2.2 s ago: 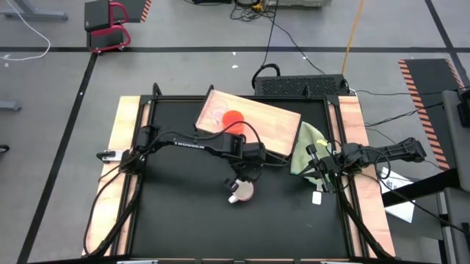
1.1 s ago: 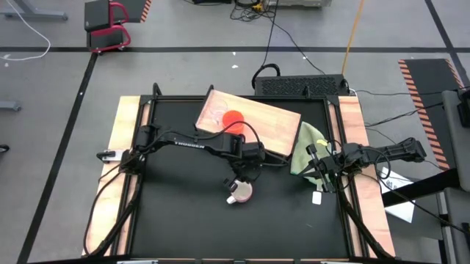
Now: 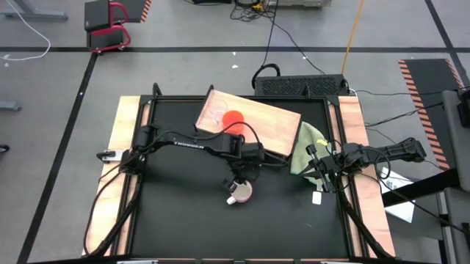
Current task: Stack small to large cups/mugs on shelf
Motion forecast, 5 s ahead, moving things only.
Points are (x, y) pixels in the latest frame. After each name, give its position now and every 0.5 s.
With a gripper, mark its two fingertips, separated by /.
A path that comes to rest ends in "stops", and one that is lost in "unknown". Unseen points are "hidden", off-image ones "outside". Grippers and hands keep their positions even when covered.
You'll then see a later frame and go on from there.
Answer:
left gripper: (243, 187)/(246, 183) (243, 189)/(247, 184) (242, 189)/(249, 181) (240, 186)/(248, 178) (230, 182)/(241, 169) (216, 174)/(226, 159) (197, 163)/(202, 149) (197, 164)/(199, 150) (192, 164)/(195, 151) (188, 165)/(192, 153) (188, 168)/(193, 157)

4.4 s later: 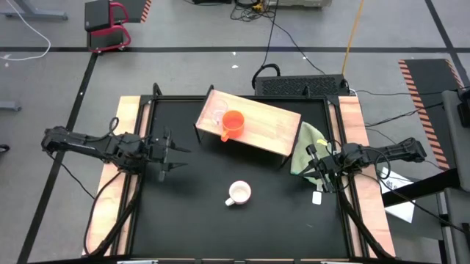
left gripper: (188, 164)/(192, 152) (188, 168)/(192, 156) (189, 171)/(193, 160) (192, 168)/(193, 165) (191, 164)/(191, 163) (189, 165)/(189, 164) stops
right gripper: (298, 174)/(299, 175) (298, 174)/(299, 175) (298, 174)/(299, 175) (298, 174)/(299, 175) (298, 174)/(299, 175) (295, 173)/(296, 175) (285, 176)/(287, 179) (261, 185)/(263, 187) (252, 184)/(255, 191) (244, 184)/(248, 194) (242, 184)/(247, 195)

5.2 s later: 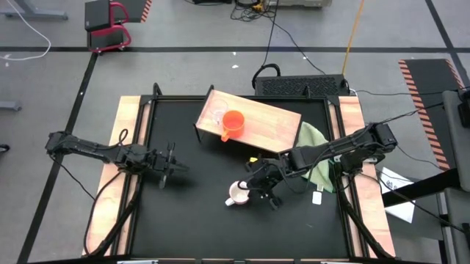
right gripper: (242, 184)/(247, 195) (240, 185)/(244, 194) (240, 186)/(244, 197) (240, 188)/(244, 199) (240, 190)/(245, 201) (240, 191)/(245, 201) (241, 193)/(245, 200) (242, 194)/(245, 200) (242, 193)/(245, 198) (245, 192)/(247, 197) (248, 191)/(250, 194)

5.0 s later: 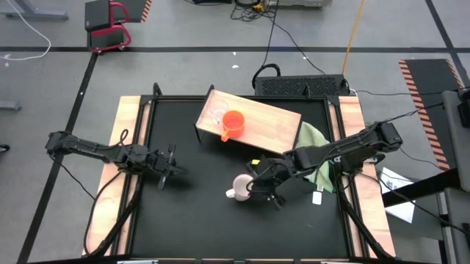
white patterned mug: (242, 188) (252, 183) (263, 179) (267, 176) (268, 176) (269, 172) (271, 155) (271, 145) (271, 136) (271, 131) (269, 131)
right gripper: (248, 191)/(250, 194) (260, 188)/(261, 191) (271, 185)/(272, 188) (276, 183)/(278, 186) (277, 182)/(279, 185) (279, 178)/(280, 181) (280, 161)/(280, 165) (278, 152)/(279, 155) (276, 144)/(277, 147) (276, 138)/(277, 141) (274, 138)/(275, 141)

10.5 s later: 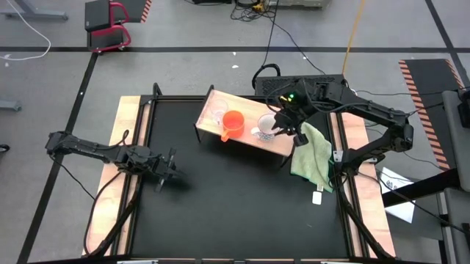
right gripper: (271, 129)/(275, 136) (278, 129)/(281, 136) (284, 129)/(287, 136) (291, 129)/(294, 136) (308, 138)/(311, 144) (319, 146)/(320, 153) (313, 147)/(314, 153) (307, 149)/(308, 153) (302, 150)/(302, 153) (297, 158)/(297, 160) (295, 168)/(296, 169)

